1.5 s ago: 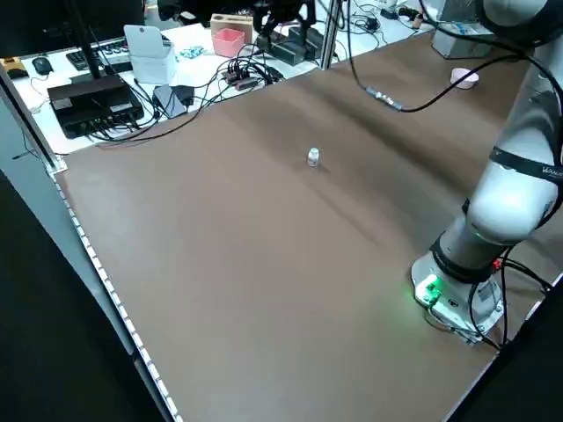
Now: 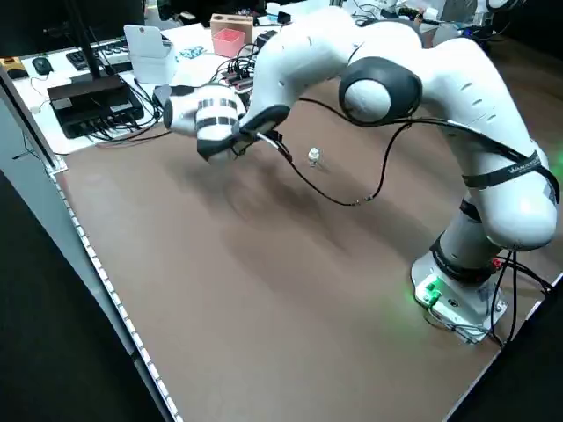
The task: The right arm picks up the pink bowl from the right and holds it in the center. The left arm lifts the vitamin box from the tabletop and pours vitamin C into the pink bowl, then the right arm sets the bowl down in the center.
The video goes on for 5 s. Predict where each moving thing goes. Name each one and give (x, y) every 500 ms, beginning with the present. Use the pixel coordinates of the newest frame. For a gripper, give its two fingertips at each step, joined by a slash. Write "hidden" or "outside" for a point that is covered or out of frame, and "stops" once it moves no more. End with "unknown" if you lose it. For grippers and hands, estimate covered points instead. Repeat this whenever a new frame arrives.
pale pink bowl: hidden hidden (464, 78) (464, 78) (460, 75) (453, 70) (445, 65) hidden hidden hidden hidden
left gripper: (283, 143)/(271, 121) (296, 152)/(283, 131) (308, 160)/(294, 141) (317, 165)/(305, 147) (321, 165)/(311, 148) (323, 160)/(314, 147) (326, 156)/(317, 146) (337, 133)/(330, 125) (355, 97)/(348, 91) (373, 62)/(366, 56) (388, 50)/(381, 44)
right gripper: (475, 58)/(482, 62) (473, 65)/(479, 68) (471, 71)/(477, 75) (471, 74)/(475, 77) (468, 71)/(471, 73) (463, 65)/(465, 67) (457, 59)/(460, 61) (449, 57)/(451, 58) (438, 57)/(441, 59) (428, 58)/(431, 60) (426, 60)/(428, 62)

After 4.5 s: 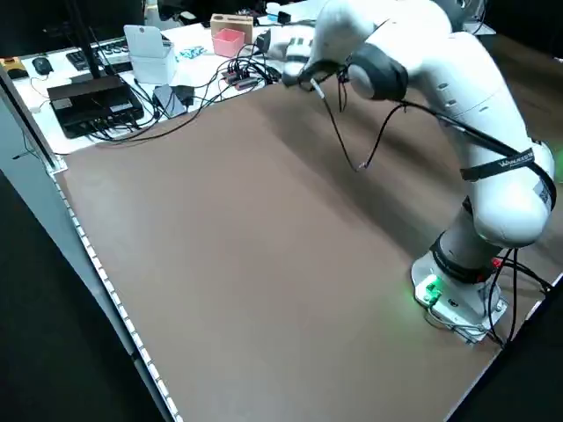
left gripper: (374, 60)/(368, 54) (389, 49)/(382, 43) (403, 38)/(397, 32) (412, 32)/(406, 27) (417, 29)/(411, 25) (420, 30)/(415, 25) (423, 32)/(418, 26) (426, 36)/(422, 29) (427, 37)/(423, 31) (428, 39)/(425, 32) (429, 41)/(427, 34)

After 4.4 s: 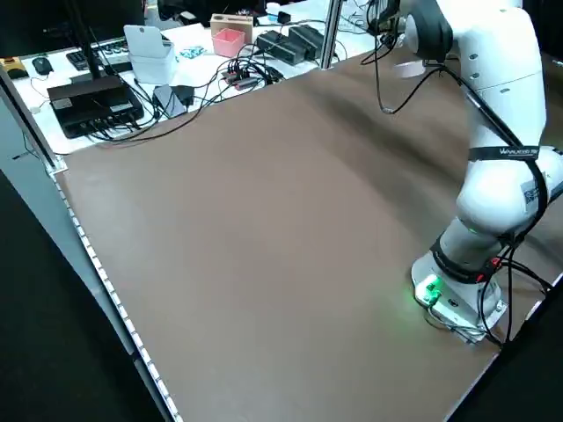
left gripper: (428, 39)/(425, 32) (428, 41)/(427, 33) (429, 43)/(429, 35) (430, 45)/(430, 37) (430, 46)/(430, 38) (428, 47)/(428, 39) (426, 47)/(424, 39) (420, 45)/(416, 38) (413, 43)/(408, 36) (398, 50)/(392, 44) (365, 76)/(358, 70)

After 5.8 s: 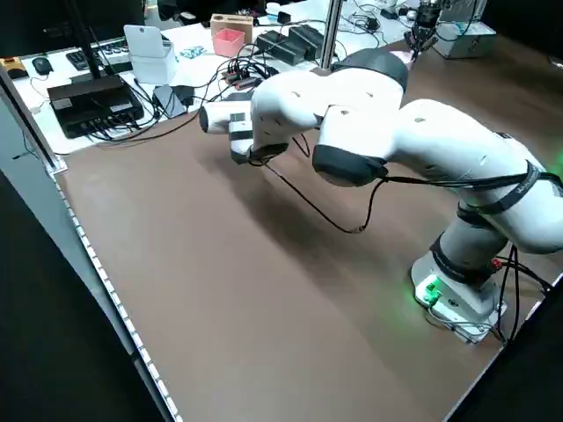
pale pink bowl: (399, 61) (398, 75) (397, 89) (397, 99) (397, 105) stops
left gripper: (312, 117)/(305, 111) (309, 131)/(301, 125) (305, 145)/(297, 139) (305, 151)/(294, 141) (309, 142)/(294, 127) (313, 108)/(298, 90) (325, 77)/(308, 58) (354, 57)/(331, 40) (366, 37)/(334, 31) (369, 25)/(332, 26) (355, 28)/(324, 28)
right gripper: (412, 60)/(414, 62) (409, 74)/(412, 76) (407, 88)/(409, 90) (405, 97)/(410, 99) (405, 96)/(414, 99) (408, 79)/(419, 82) (410, 66)/(422, 69) outside outside outside outside

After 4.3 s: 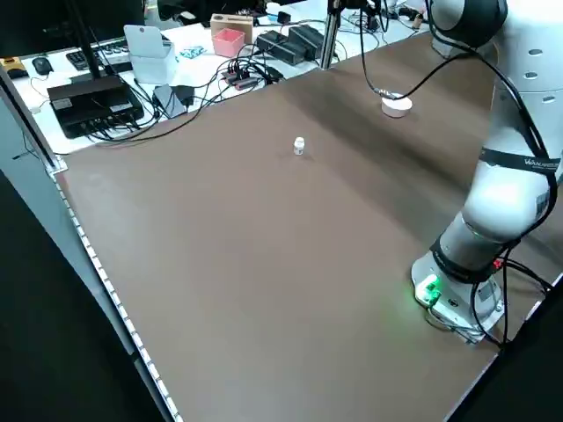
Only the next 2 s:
left gripper: (374, 25)/(335, 25) (360, 27)/(327, 27) (346, 30)/(318, 30) (335, 30)/(311, 31) (336, 23)/(311, 24)

